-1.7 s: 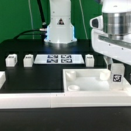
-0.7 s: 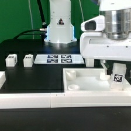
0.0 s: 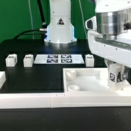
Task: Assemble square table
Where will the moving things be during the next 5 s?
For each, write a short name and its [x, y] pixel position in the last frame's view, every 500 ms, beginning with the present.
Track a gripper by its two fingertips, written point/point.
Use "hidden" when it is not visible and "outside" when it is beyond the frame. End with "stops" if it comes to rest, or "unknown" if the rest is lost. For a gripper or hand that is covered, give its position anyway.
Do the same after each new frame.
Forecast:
white square tabletop: [93, 81] [92, 80] [92, 79] [90, 81] [89, 82] stops
white tagged table leg: [116, 77] [116, 77] [115, 77] [113, 76] stops
gripper: [113, 74]/[122, 77] [118, 74]/[120, 78] [120, 74]/[118, 79] [119, 74]/[115, 80] [127, 51]/[123, 58] [126, 51]/[123, 59] [129, 43]/[130, 48] [126, 41]/outside [110, 46]/[127, 47] [104, 49]/[124, 49] [95, 56]/[114, 55]

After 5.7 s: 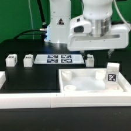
white tagged table leg: [90, 61] [90, 61] [90, 61] [90, 61] [90, 61] [90, 59] [87, 44] [88, 44] [81, 33] [74, 41] [74, 56]
gripper: [88, 59]/[106, 58] [83, 59]/[100, 58] [84, 59]/[101, 60] [84, 60]/[100, 61] [86, 60]/[96, 61] [87, 61]/[94, 61] [84, 47]/[92, 47] [83, 46]/[92, 46] [75, 32]/[85, 31] [70, 36]/[81, 36] [66, 53]/[77, 53]

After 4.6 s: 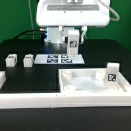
white tagged table leg: [73, 44] [73, 56] [70, 59] [67, 68] [71, 73] [71, 72] [71, 70] [71, 71] [71, 74] [68, 74] [68, 74]
gripper: [68, 42]/[78, 42] [66, 55]/[78, 55] [64, 57]/[75, 57] [60, 66]/[71, 66] [64, 72]/[76, 72] [64, 70]/[75, 71] [63, 67]/[74, 67] [65, 71]/[76, 71] [65, 73]/[76, 74] [59, 73]/[82, 74] [59, 73]/[83, 74]

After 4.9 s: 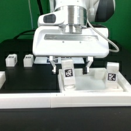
white square tabletop: [88, 81] [88, 81] [88, 81] [89, 81] [90, 81] [91, 82] [92, 82] stops
white tagged table leg: [112, 76] [112, 76] [112, 76] [113, 75] [115, 76] [116, 76] [116, 76] stops
white tagged table leg: [68, 74] [68, 74] [68, 74] [71, 74] [72, 74] [72, 75] [72, 75] [72, 75] [72, 75] [74, 75] [75, 75]
gripper: [59, 73]/[83, 74] [54, 70]/[78, 69] [60, 70]/[84, 67] [65, 70]/[79, 69] [68, 69]/[78, 70] [70, 70]/[75, 73] [71, 70]/[83, 73] [64, 73]/[87, 73] [63, 74]/[85, 72] [67, 74]/[78, 74] [68, 73]/[73, 76]

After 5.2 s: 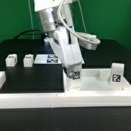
gripper: [68, 73]/[71, 76] [67, 71]/[76, 75] [65, 71]/[86, 72] [58, 73]/[83, 71] [65, 73]/[77, 72] [65, 73]/[74, 74] [68, 72]/[70, 75] [70, 69]/[87, 72] [64, 72]/[89, 71] [70, 72]/[84, 72] [70, 72]/[78, 74]

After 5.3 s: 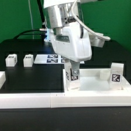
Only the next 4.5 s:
gripper: [71, 72]/[75, 74] [70, 72]/[80, 74] [63, 72]/[87, 73] [62, 73]/[86, 71] [69, 72]/[80, 72] [73, 72]/[78, 74] [70, 71]/[82, 76] [66, 71]/[89, 73] [59, 72]/[84, 71] [66, 72]/[78, 72]

